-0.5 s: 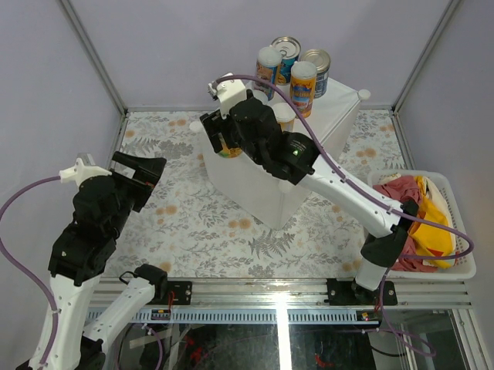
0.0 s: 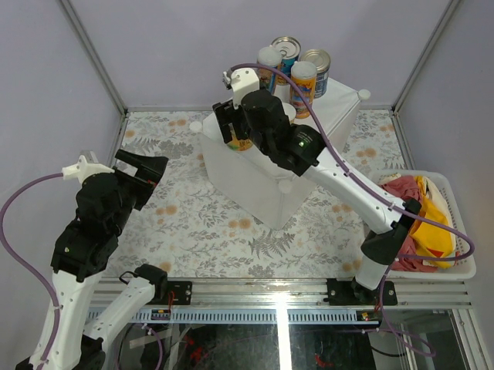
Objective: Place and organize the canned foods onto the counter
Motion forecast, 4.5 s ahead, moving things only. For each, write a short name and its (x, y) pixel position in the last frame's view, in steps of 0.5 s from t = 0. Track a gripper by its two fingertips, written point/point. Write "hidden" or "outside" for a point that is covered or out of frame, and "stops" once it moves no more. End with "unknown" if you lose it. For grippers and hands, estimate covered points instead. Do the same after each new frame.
robot's right gripper: (222, 121)/(248, 109) (230, 120)/(256, 109) (231, 121)/(257, 111) (232, 121)/(258, 111) (232, 121)/(258, 111) (232, 121)/(258, 111) (232, 121)/(258, 111) (231, 120)/(259, 110) (230, 119)/(258, 109) (230, 113)/(260, 103)

